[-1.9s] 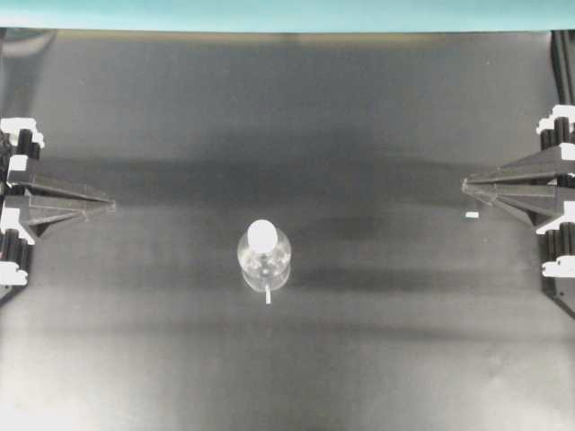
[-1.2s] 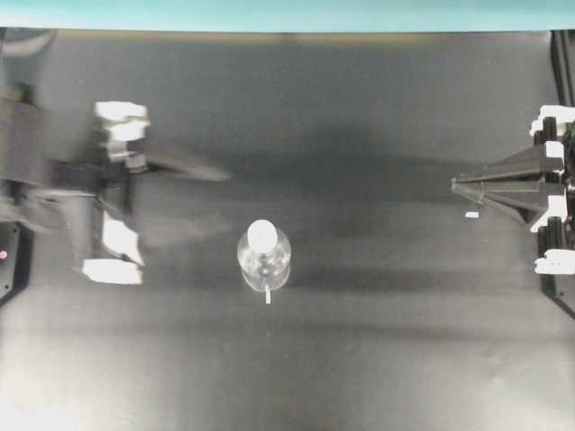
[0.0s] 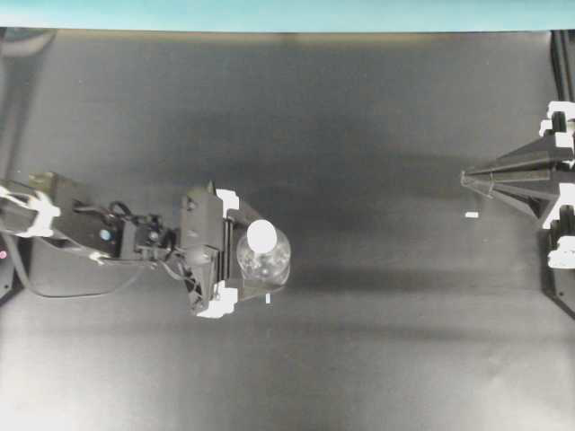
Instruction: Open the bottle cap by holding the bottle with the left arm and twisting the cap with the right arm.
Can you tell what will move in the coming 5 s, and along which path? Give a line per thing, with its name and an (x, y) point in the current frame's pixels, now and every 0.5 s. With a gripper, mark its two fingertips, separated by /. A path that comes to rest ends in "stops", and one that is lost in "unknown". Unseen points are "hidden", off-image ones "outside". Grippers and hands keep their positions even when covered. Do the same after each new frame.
robot's left gripper: (298, 230)/(296, 289) (294, 244)/(293, 293) (293, 246)/(292, 293) stops
robot's right gripper: (472, 183)/(472, 174) (462, 191)/(462, 183) (416, 230)/(418, 221) (297, 251)/(337, 201) (239, 243)/(291, 205) (248, 241)/(286, 213) (259, 241)/(282, 218) (266, 245)/(270, 213) (270, 255)/(255, 224) (271, 257)/(256, 226) (279, 284)/(249, 225)

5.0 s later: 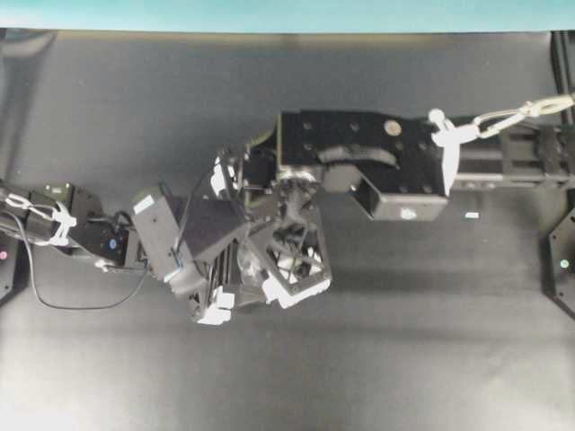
robot's right gripper: (279, 284)/(249, 225) (264, 261)/(267, 190) (241, 224)/(294, 183) (239, 260)/(288, 221) (252, 249)/(277, 227) (268, 251)/(277, 219) (274, 254)/(264, 222) (277, 254)/(260, 223) (283, 256)/(266, 223) (301, 270)/(277, 207) (271, 252)/(298, 191)

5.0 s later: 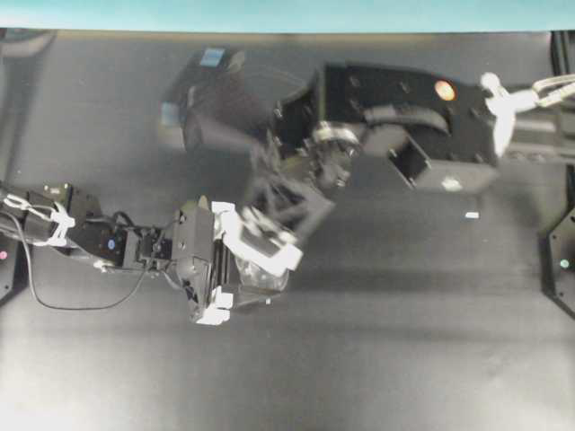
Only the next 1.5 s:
robot's right gripper: (267, 250)/(297, 190) (235, 250)/(284, 206) (246, 254)/(278, 224) (263, 250)/(279, 222)

